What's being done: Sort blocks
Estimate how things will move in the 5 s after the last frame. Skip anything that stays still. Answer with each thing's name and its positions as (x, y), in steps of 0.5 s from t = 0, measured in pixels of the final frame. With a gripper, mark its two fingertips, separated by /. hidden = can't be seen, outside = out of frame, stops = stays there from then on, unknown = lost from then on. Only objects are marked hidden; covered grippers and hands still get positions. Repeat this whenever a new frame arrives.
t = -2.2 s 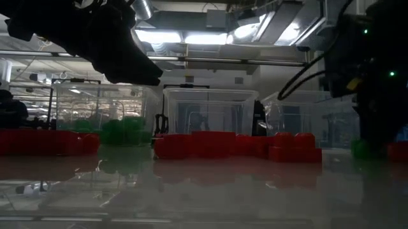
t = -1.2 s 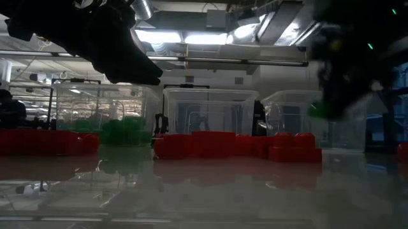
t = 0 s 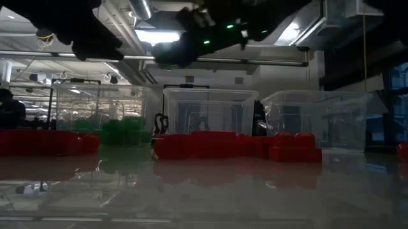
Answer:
green toy block: (163, 56) (144, 66) (140, 94) (136, 121) (135, 127) stops
red toy block: (295, 148) (295, 148) (295, 148) (295, 148) (295, 148) (295, 148) (295, 148) (294, 148) (293, 148) (260, 109) (212, 52)
robot's left gripper: (123, 57)/(122, 47) (121, 62)/(120, 52) (120, 63)/(119, 53) (125, 73)/(124, 65) (134, 83)/(135, 74) (132, 105)/(135, 99) stops
robot's right gripper: (156, 57)/(161, 54) (138, 61)/(146, 58) (160, 42)/(159, 37) (239, 42)/(218, 41) (312, 84)/(279, 89) (307, 118)/(276, 117) (307, 147)/(277, 138) (303, 162)/(276, 150) (291, 160)/(280, 155) (256, 97)/(247, 95) (207, 56)/(206, 52)

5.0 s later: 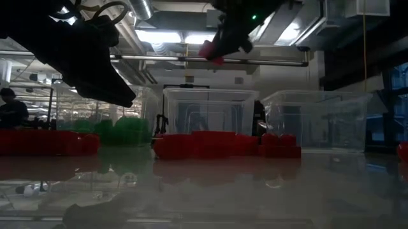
red toy block: (212, 52) (212, 101) (219, 135) (219, 135) (219, 135) (219, 135) hidden (219, 135) stops
red toy block: (214, 144) (214, 144) (214, 144) (214, 144) (214, 144) (217, 143) (222, 117) (224, 59) (215, 55) (217, 103) hidden
robot's right gripper: (207, 56)/(206, 52) (207, 83)/(207, 78) (224, 47)/(216, 44) (225, 31)/(205, 29) (242, 108)/(212, 105) (241, 150)/(220, 143) (234, 150)/(233, 149) (228, 71)/(227, 70) (219, 60)/(218, 57) (222, 74)/(221, 68) (225, 56)/(215, 49)

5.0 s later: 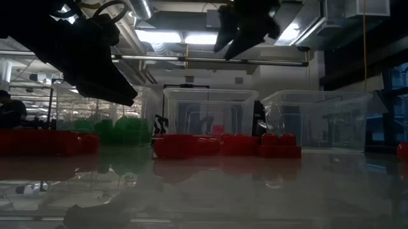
red toy block: (242, 145) (242, 145) (242, 145) (238, 133) (235, 120) (228, 89) (221, 61) (226, 85) (234, 121) (237, 134) (237, 134)
robot's right gripper: (225, 56)/(215, 49) (243, 100)/(229, 90) (237, 134)/(227, 120) (232, 135)/(228, 127) (231, 132)/(230, 132) (219, 65)/(219, 65) (218, 54)/(218, 54) (219, 64)/(219, 59) (245, 49)/(232, 46) (302, 101)/(280, 97) (302, 138)/(282, 132)

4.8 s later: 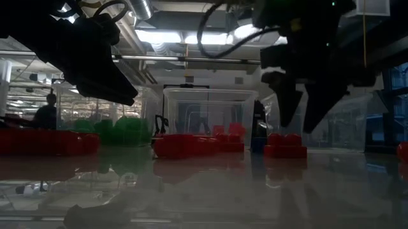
red toy block: (285, 146) (288, 146) (273, 146) (270, 146) (265, 146) (259, 141) (224, 77) (213, 62) (216, 118) (212, 137) (210, 140)
robot's right gripper: (304, 129)/(283, 123) (304, 148)/(283, 141) (291, 155)/(275, 147) (280, 137)/(269, 134) (264, 158)/(259, 151) (259, 154)/(255, 149) (225, 80)/(221, 76) (210, 64)/(210, 59) (216, 75)/(217, 69) (218, 55)/(212, 47) (218, 97)/(197, 84)

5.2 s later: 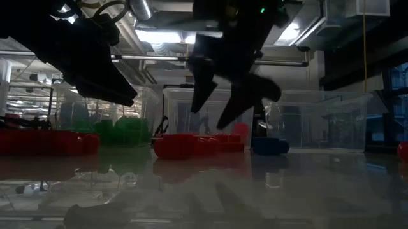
red toy block: (203, 146) (205, 141) (207, 135) (208, 130) (209, 60) (209, 70) (209, 100) (201, 135) stops
robot's right gripper: (217, 123)/(193, 107) (213, 150)/(190, 138) (204, 149)/(193, 143) (214, 132)/(202, 127) (211, 60)/(205, 54) (215, 68)/(215, 62) (218, 73)/(219, 65) (220, 62)/(215, 53) (226, 104)/(213, 94) (231, 144)/(219, 132) (232, 153)/(222, 146)

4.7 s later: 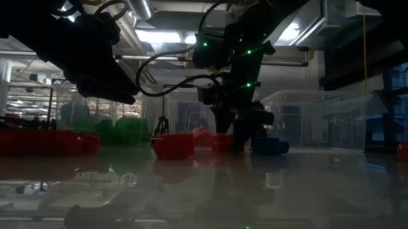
red toy block: (228, 143) (231, 143) (229, 101) (220, 114) (212, 127) (205, 137) (205, 137) (205, 137) (205, 137) (205, 137) hidden
red toy block: (174, 146) (174, 146) (174, 146) (174, 146) (174, 146) (174, 146) (174, 146) (169, 146) (159, 146) (151, 146) (146, 146)
robot's left gripper: (134, 102)/(137, 94) (134, 101)/(138, 94) (135, 101)/(138, 93) (135, 101)/(138, 93) (135, 101)/(138, 93) (135, 101)/(138, 93) (135, 101)/(138, 93) (134, 101)/(137, 94) (134, 102)/(137, 94) (125, 111)/(128, 104) (123, 148)/(127, 147)
robot's right gripper: (233, 152)/(219, 140) (229, 150)/(223, 146) (225, 103)/(219, 100) (211, 49)/(211, 45) (213, 76)/(215, 71) (209, 55)/(205, 54) (198, 90)/(178, 79) (185, 135)/(169, 118) (169, 139)/(158, 124) (151, 134)/(140, 118) (143, 146)/(135, 131)

